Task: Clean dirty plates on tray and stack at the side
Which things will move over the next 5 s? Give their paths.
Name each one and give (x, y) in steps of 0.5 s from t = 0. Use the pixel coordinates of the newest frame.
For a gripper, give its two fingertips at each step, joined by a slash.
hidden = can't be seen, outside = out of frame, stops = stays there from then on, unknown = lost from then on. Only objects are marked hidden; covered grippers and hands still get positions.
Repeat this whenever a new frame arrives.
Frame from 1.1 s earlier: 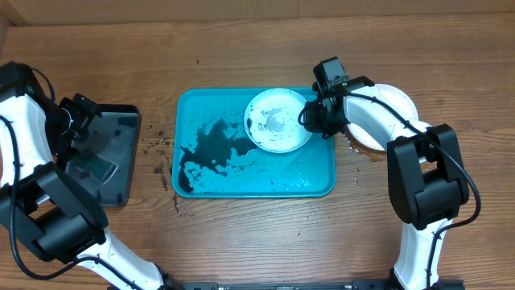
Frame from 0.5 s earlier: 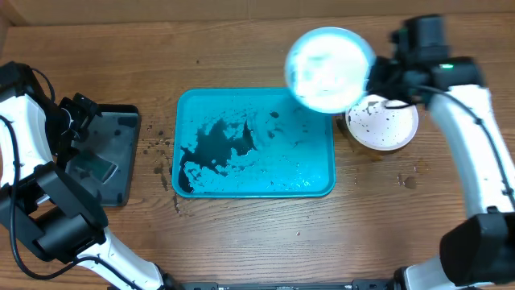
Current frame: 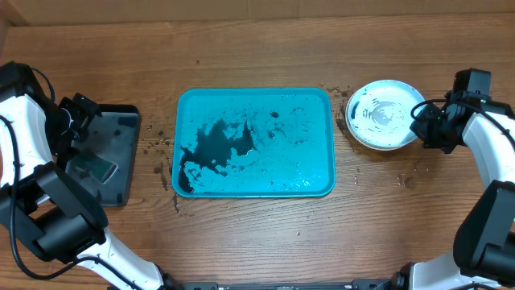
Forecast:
robot's left gripper: (80, 150)/(100, 117) (80, 150)/(100, 117) (80, 150)/(100, 117) (80, 150)/(100, 117) (80, 150)/(100, 117) (80, 150)/(100, 117) (80, 150)/(100, 117) (80, 150)/(100, 117) (80, 150)/(100, 117) (80, 150)/(100, 117) (66, 147)/(89, 110)
robot's right gripper: (418, 133)/(418, 133) (401, 131)/(419, 146) (380, 172)/(419, 193) (383, 182)/(423, 203) (373, 174)/(412, 170) (358, 176)/(397, 159) (360, 171)/(401, 154) (377, 163)/(420, 160) stops

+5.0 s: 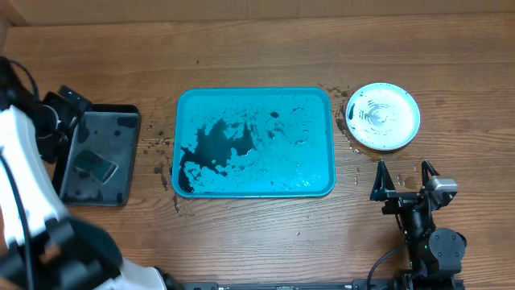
robot's left gripper: (66, 147)/(89, 110) (116, 142)/(151, 116) (131, 186)/(165, 164) (146, 182)/(184, 175) (143, 172)/(184, 169) stops

